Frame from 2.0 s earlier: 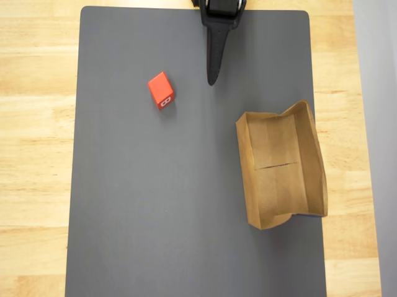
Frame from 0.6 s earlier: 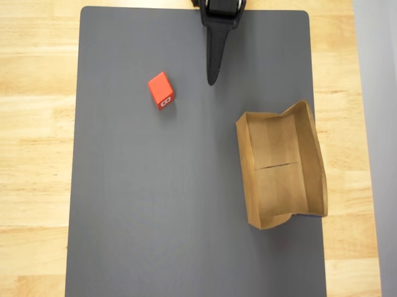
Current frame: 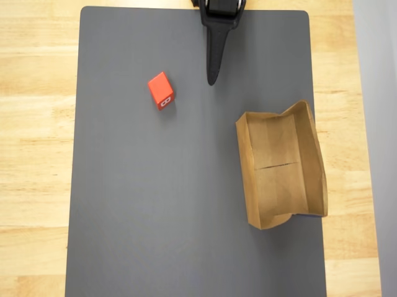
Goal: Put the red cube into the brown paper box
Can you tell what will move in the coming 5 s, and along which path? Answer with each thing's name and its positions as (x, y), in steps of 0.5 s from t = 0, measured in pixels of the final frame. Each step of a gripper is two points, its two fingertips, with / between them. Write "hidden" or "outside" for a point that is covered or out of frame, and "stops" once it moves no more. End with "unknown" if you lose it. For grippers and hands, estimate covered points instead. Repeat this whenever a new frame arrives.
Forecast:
black robot gripper: (211, 85)/(211, 82) (211, 85)/(211, 82) (211, 85)/(211, 82) (211, 85)/(211, 82) (212, 86)/(212, 83) (211, 80)/(211, 78) (198, 64)/(200, 60) (179, 70)/(192, 56) (160, 76)/(184, 52) (150, 86)/(178, 59) (147, 97)/(173, 73)

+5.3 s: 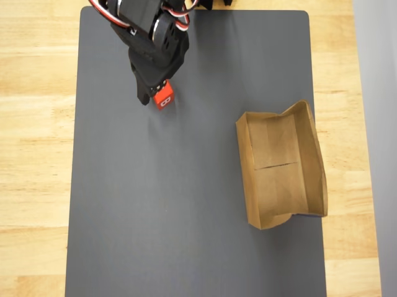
red cube: (161, 90) (158, 104) (155, 118) (152, 132) (205, 143) (254, 155) (282, 170) (285, 179) (288, 188) (290, 196) (290, 196)
black robot gripper: (145, 104)/(169, 81) (144, 117)/(166, 95) (142, 131)/(163, 109) (141, 144)/(159, 123) (201, 158)/(206, 137) (257, 172)/(249, 151) (284, 182)/(274, 161) (272, 167)/(265, 150) (260, 151)/(255, 139) (243, 128)/(241, 121) (213, 88)/(213, 84)

